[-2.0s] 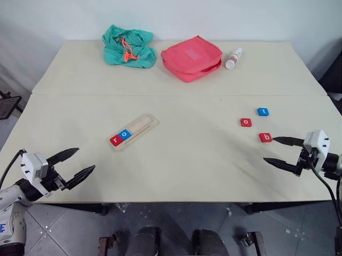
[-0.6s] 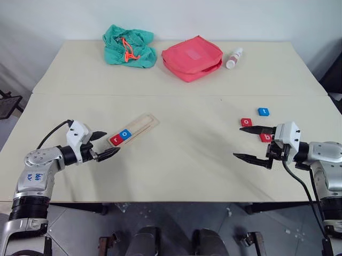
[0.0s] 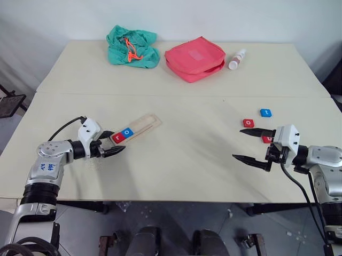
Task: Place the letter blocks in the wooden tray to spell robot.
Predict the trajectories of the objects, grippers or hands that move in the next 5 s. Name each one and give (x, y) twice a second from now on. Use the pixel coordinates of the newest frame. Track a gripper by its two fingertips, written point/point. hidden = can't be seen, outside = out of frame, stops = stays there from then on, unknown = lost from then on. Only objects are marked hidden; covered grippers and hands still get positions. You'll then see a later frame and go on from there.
wooden tray: (136, 131) (157, 139) (200, 148) (208, 157) stops
red letter r block: (119, 138) (137, 143) (176, 148) (185, 155) stops
blue letter o block: (127, 133) (147, 140) (188, 147) (196, 155) stops
left gripper: (114, 133)/(126, 147) (135, 138)/(143, 154) (176, 140)/(179, 160) (185, 147)/(187, 167) (179, 131)/(182, 153) (170, 110)/(176, 135) (163, 123)/(167, 148) (157, 135)/(159, 161) (152, 146)/(152, 173) (154, 148)/(155, 175) (154, 150)/(155, 177)
right gripper: (239, 131)/(232, 155) (243, 132)/(237, 156) (255, 138)/(251, 163) (264, 143)/(257, 167) (272, 144)/(260, 164) (281, 145)/(264, 160) (285, 147)/(265, 158) (289, 149)/(267, 157) (290, 146)/(266, 149) (281, 140)/(261, 142) (274, 139)/(263, 140)

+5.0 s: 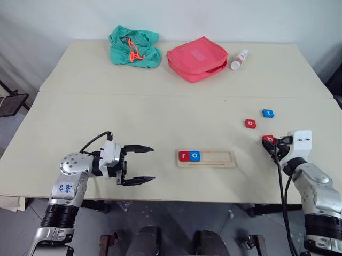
red letter b block: (268, 140) (254, 153) (248, 157) (248, 157) (248, 157) (247, 156) (246, 155) (214, 153) (206, 154) stops
left gripper: (154, 150)/(155, 177) (152, 148)/(153, 174) (152, 146)/(152, 173) (152, 147)/(152, 174) (150, 150)/(151, 176) (149, 152)/(151, 179) (148, 153)/(150, 180) (150, 149)/(152, 175) stops
right gripper: (274, 139)/(263, 140) (260, 152)/(248, 153) (255, 155)/(242, 157) (256, 147)/(242, 158) (253, 144)/(241, 161) (250, 147)/(243, 161) (247, 149)/(244, 161) (214, 146)/(213, 158) (206, 148)/(206, 159) (205, 148)/(205, 159) (232, 146)/(225, 158)

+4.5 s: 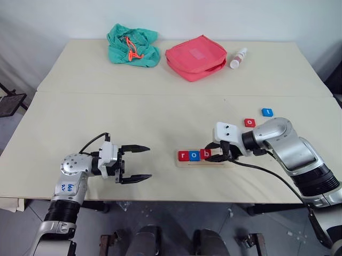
red letter o block: (250, 123) (249, 123) (249, 123) (251, 123) (251, 123) (250, 123) (246, 122) (244, 121) (247, 133) (250, 151) (248, 155)
right gripper: (205, 148)/(205, 159) (232, 146)/(225, 158) (259, 144)/(245, 156) (277, 145)/(258, 155) (277, 141)/(257, 149) (267, 124)/(246, 129) (256, 122)/(237, 124) (250, 120)/(238, 122) (253, 133)/(241, 134) (256, 151)/(244, 151) (259, 148)/(238, 151)

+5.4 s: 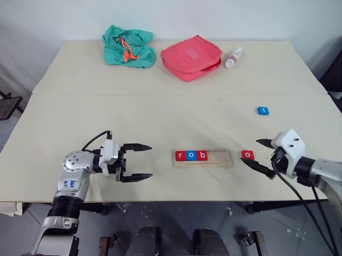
red letter o block: (248, 155) (248, 155) (248, 155) (247, 153) (222, 153) (216, 152) (215, 154) (214, 155) (214, 155) (214, 156) (217, 156)
blue letter t block: (263, 111) (263, 111) (263, 111) (263, 111) (266, 112) (264, 112) (264, 111) (263, 111) (264, 111) (265, 111) (269, 114)
right gripper: (256, 141)/(240, 158) (248, 145)/(245, 167) (247, 147)/(246, 163) (246, 148)/(245, 158) (220, 147)/(220, 158) (213, 146)/(213, 157) (211, 144)/(212, 162) (218, 148)/(218, 162) (220, 152)/(220, 157) (220, 153)/(220, 154) (245, 139)/(244, 140)

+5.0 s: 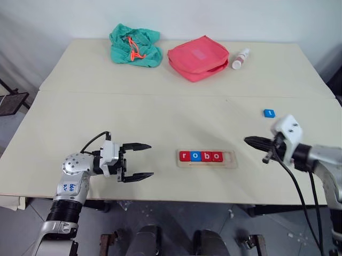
red letter o block: (217, 156) (216, 156) (215, 156) (212, 155) (211, 155) (211, 155) (211, 155) (212, 155) stops
blue letter t block: (269, 114) (267, 112) (265, 112) (262, 110) (260, 109) (260, 109) (258, 111) (255, 115) (253, 133) (253, 149) (254, 156)
right gripper: (245, 139)/(244, 140) (285, 135)/(263, 141) (277, 125)/(255, 129) (269, 111)/(250, 114) (266, 108)/(247, 112) (266, 110)/(250, 113) (264, 113)/(251, 115) (261, 117)/(251, 118) (260, 137)/(248, 138) (261, 153)/(247, 153) (262, 157)/(246, 158)

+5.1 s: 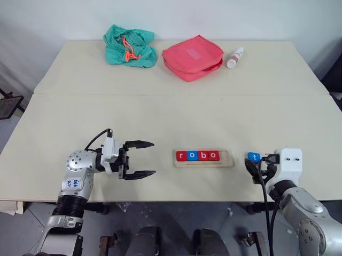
blue letter t block: (254, 157) (254, 157) (254, 157) (255, 155) (256, 153) (233, 150) (228, 154) stops
left gripper: (154, 145)/(156, 171) (153, 146)/(155, 173) (151, 149)/(154, 176) (150, 149)/(154, 175) (149, 148)/(153, 175) (149, 150)/(152, 177) (149, 150)/(152, 178) (149, 149)/(152, 176) (150, 148)/(153, 175) (146, 143)/(151, 169) (123, 139)/(131, 162)
right gripper: (262, 157)/(245, 159) (259, 153)/(245, 166) (255, 146)/(246, 166) (253, 147)/(247, 161) (251, 148)/(248, 157) (228, 145)/(226, 155) (222, 148)/(222, 158) (228, 149)/(228, 156) (236, 151)/(236, 153) (247, 150)/(244, 163) (270, 143)/(266, 163)

